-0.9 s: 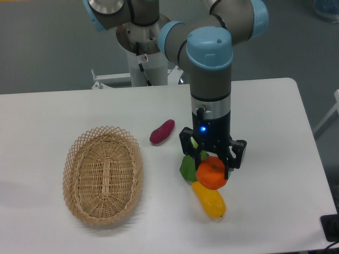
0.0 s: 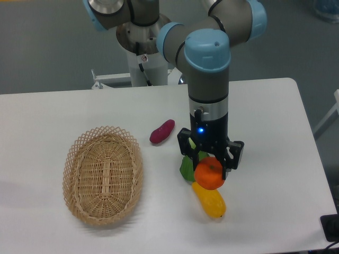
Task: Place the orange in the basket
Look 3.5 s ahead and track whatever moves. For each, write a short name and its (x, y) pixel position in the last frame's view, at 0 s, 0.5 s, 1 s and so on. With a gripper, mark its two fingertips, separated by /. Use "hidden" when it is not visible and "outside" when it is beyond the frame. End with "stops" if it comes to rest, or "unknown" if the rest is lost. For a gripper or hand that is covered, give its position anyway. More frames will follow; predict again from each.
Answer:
orange: (210, 173) (160, 182) (114, 189) (102, 191) (96, 193) (98, 194) stops
gripper: (224, 176)/(199, 169) (187, 183)/(163, 176) (124, 191)/(105, 183) (106, 195)/(89, 187) (107, 195)/(89, 186) (110, 195)/(85, 182) (110, 192)/(84, 180) (112, 190)/(85, 178)

